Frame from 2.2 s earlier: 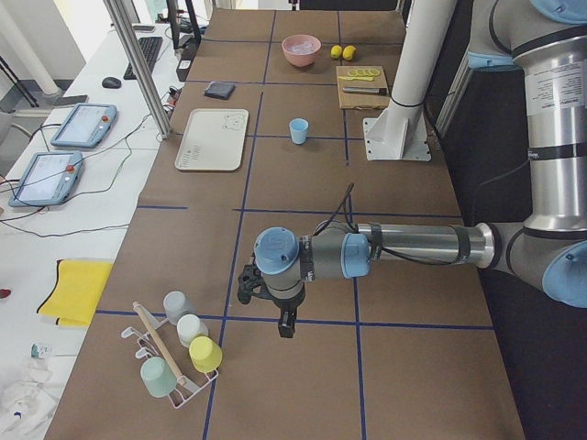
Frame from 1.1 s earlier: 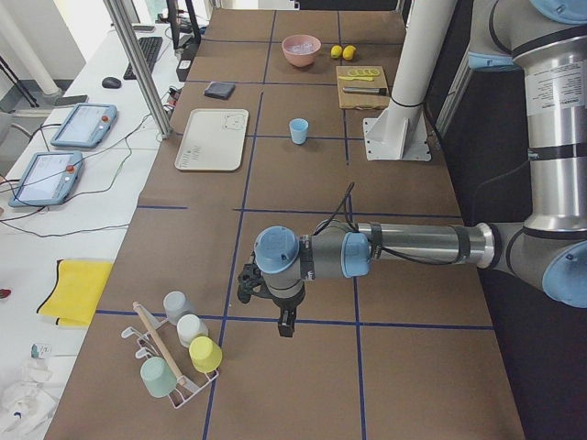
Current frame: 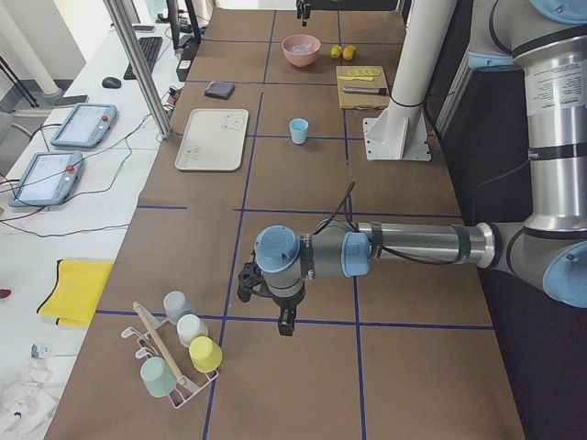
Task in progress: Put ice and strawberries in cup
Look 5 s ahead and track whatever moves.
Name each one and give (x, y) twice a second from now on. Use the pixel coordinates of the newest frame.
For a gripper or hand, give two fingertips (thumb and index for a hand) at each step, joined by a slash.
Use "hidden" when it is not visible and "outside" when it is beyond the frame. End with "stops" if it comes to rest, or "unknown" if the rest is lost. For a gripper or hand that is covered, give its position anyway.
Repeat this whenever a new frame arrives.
clear ice cube: (306, 49) (306, 49) (306, 49) (306, 48) (306, 48) (306, 47) (304, 41) (300, 39) (298, 59) (296, 78) (296, 96)
right gripper: (304, 26)/(305, 24) (305, 34)/(307, 31) (307, 40)/(308, 37) (308, 46)/(310, 44) (307, 46)/(309, 44) (307, 46)/(309, 44) (304, 40)/(306, 38) (300, 39)/(301, 37) (298, 58)/(299, 56) (296, 78)/(297, 76) (296, 96)/(296, 95)

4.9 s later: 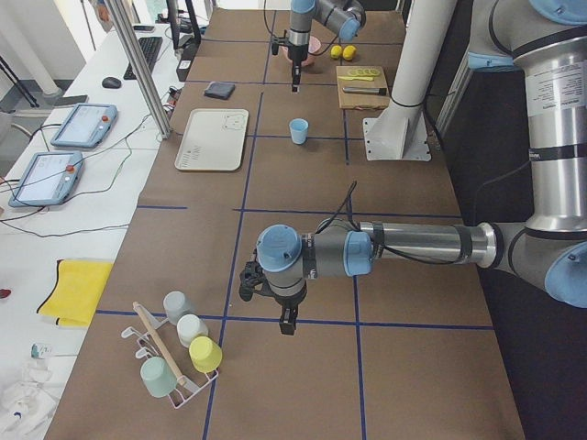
clear ice cube: (294, 92) (298, 109) (301, 120) hidden hidden hidden hidden hidden hidden hidden hidden
green-handled reacher tool: (88, 24) (75, 32) (63, 37) (52, 37) (43, 37) (43, 37) (43, 37) (44, 37) (53, 37) (63, 38) (69, 37)
right gripper: (294, 92)/(295, 90) (298, 109)/(299, 107) (300, 120)/(301, 118) (298, 118)/(298, 116) (295, 114)/(296, 111) (294, 87)/(295, 84) (292, 59)/(294, 56) (291, 33)/(293, 30) (292, 36)/(293, 33) (292, 39)/(293, 36) (294, 43)/(295, 41)

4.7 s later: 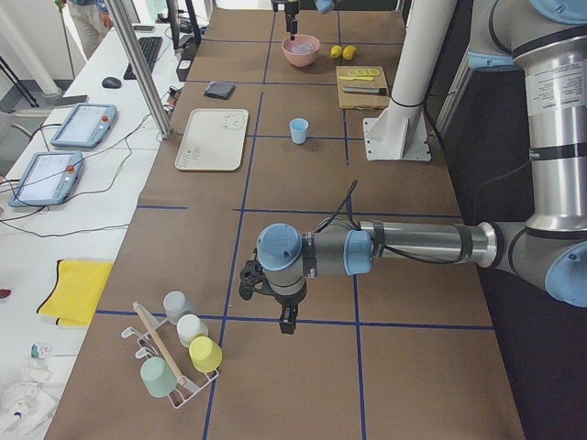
clear ice cube: (299, 51) (299, 51) (299, 51) (298, 51) (297, 49) (293, 38) (294, 58) (296, 78) (298, 98) (298, 106) (298, 113)
green-handled reacher tool: (67, 38) (71, 35) (75, 32) (78, 29) (78, 28) (63, 31) (56, 34) (48, 36) (41, 38) (47, 39) (53, 40)
right gripper: (293, 40)/(293, 38) (295, 46)/(296, 43) (298, 51)/(299, 48) (298, 51)/(299, 49) (297, 49)/(298, 47) (293, 37)/(294, 35) (294, 57)/(295, 55) (296, 78)/(297, 76) (298, 98)/(299, 96) (298, 106)/(299, 104) (298, 113)/(299, 111)
hand on the left: (62, 3)/(60, 6) (65, 4)/(62, 8) (67, 4)/(65, 9) (69, 4)/(66, 8) (69, 4)/(66, 8) (51, 5)/(49, 9) (43, 5)/(41, 11) (35, 6)/(34, 12) (27, 7)/(26, 14) (31, 12)/(32, 18) (36, 16)/(38, 23)
hand on the right: outside outside outside outside outside outside outside outside (37, 8)/(31, 15) (41, 11)/(38, 21) (45, 15)/(46, 27)

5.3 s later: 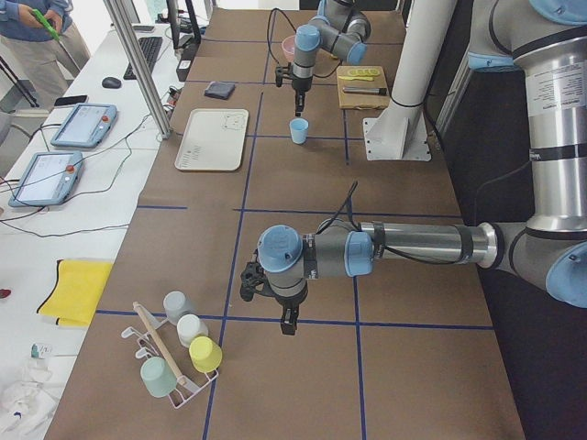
green-handled reacher tool: (57, 40) (52, 45) (48, 49) stops
right gripper: (298, 116)/(299, 115) (298, 114)/(299, 112) (299, 112)/(300, 109) (297, 99)/(298, 97) (292, 76)/(293, 73) (290, 56)/(291, 53) (296, 47)/(297, 44) (304, 39)/(305, 36) (304, 41)/(305, 39) (303, 46)/(304, 43) (303, 50)/(304, 47)
hand on the left: (39, 18)/(41, 26) (34, 24)/(37, 32) (29, 30)/(33, 37) stops
hand on the right: (48, 16)/(50, 30) (43, 20)/(47, 34) (37, 24)/(44, 38) stops

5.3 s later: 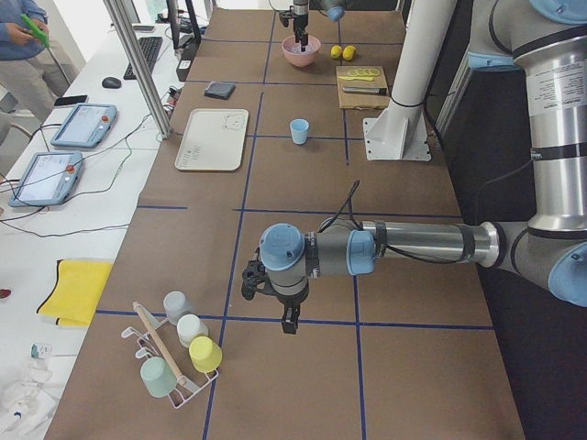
clear ice cube: (302, 52) (302, 52) (302, 52) (302, 52) (302, 50) (296, 48) (290, 45) (285, 45) (292, 70) (297, 90) (299, 100)
right gripper: (303, 51)/(304, 49) (302, 52)/(302, 50) (300, 54)/(301, 52) (301, 53)/(301, 51) (301, 50)/(302, 48) (295, 48)/(296, 46) (289, 45)/(290, 44) (284, 45)/(285, 43) (291, 70)/(292, 68) (296, 90)/(297, 88) (299, 100)/(299, 99)

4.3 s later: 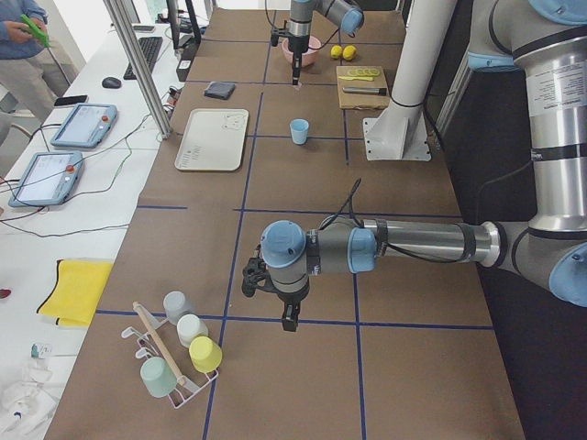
clear ice cube: (296, 85) (298, 96) (300, 107) (302, 115) hidden hidden hidden hidden hidden hidden hidden
green-handled reacher tool: (46, 49) (47, 50) (47, 51) (48, 52) (48, 52) (48, 52) (48, 53) (49, 54) (53, 62) (57, 53) (61, 45)
left gripper: (290, 331)/(291, 324) (290, 331)/(291, 324) (290, 330)/(291, 324) (290, 330)/(291, 324) (290, 330)/(291, 324) (290, 330)/(291, 324) (289, 325)/(290, 318) (287, 317)/(288, 311) (279, 302)/(281, 297) (266, 284)/(268, 279) (260, 267)/(262, 262)
right gripper: (295, 85)/(296, 83) (298, 96)/(299, 94) (300, 107)/(301, 105) (301, 116)/(302, 114) (300, 117)/(301, 115) (298, 119)/(299, 116) (289, 110)/(290, 107) (277, 95)/(278, 93) (265, 67)/(266, 64) (276, 32)/(277, 29) (285, 6)/(286, 4)
hand on the right: (34, 22)/(40, 37) (34, 23)/(40, 37) (33, 24)/(40, 38) (33, 25)/(40, 38) (33, 25)/(40, 38) (32, 26)/(40, 38) (32, 26)/(39, 39) (32, 27)/(39, 40) (38, 39)/(43, 49) (42, 30)/(48, 40) (44, 21)/(51, 29)

